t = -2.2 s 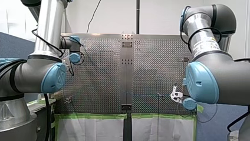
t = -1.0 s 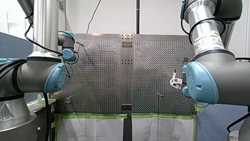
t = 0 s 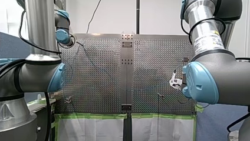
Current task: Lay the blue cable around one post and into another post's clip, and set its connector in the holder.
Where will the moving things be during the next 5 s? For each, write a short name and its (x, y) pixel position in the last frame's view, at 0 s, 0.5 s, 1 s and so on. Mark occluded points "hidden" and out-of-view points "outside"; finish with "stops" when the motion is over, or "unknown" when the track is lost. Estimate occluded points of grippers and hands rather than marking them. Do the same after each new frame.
robot's left gripper: (70, 42) (72, 26) (72, 18) (72, 27) (74, 32) (74, 36) (73, 36) stops

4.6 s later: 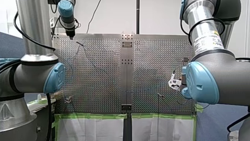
blue cable: (104, 72) (104, 72) (104, 72) (104, 72) (104, 73) (104, 73) (104, 75) stops
robot's left gripper: (72, 36) (72, 35) (75, 34) (82, 37) (92, 52) (95, 67) (95, 83) (102, 91) (112, 92) (123, 91) (131, 98)
robot's right gripper: (182, 82) (182, 82) (181, 82) (181, 84) (182, 86) (183, 88) (183, 94) (184, 94) (182, 94) (182, 99) (182, 98)

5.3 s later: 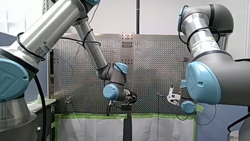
robot's left gripper: (136, 99) (142, 99) (142, 101) (144, 100) (144, 96) (145, 99) (142, 99) (140, 102) stops

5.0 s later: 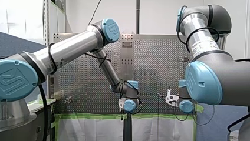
robot's left gripper: (138, 101) (139, 101) (140, 101) (139, 101) (140, 101) (141, 101) (148, 97) (150, 98) (152, 98) (153, 100) (155, 99)
robot's right gripper: (180, 98) (180, 98) (181, 98) (181, 98) (182, 98) (183, 98) (186, 98) (191, 97) (190, 97) (192, 98) (195, 95)

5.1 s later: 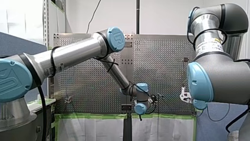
robot's left gripper: (155, 98) (158, 103) (160, 101) (159, 100) (159, 101) (159, 99) (157, 101) (155, 101) stops
robot's right gripper: (195, 95) (193, 99) (193, 102) (191, 102) (190, 101) (189, 100) (189, 100) (188, 99) stops

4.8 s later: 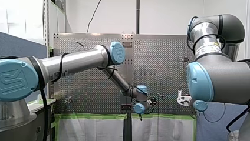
robot's left gripper: (156, 100) (155, 98) (160, 93) (157, 97) (156, 101) (158, 94) (156, 85) (149, 79) (141, 72) (132, 75) (125, 76)

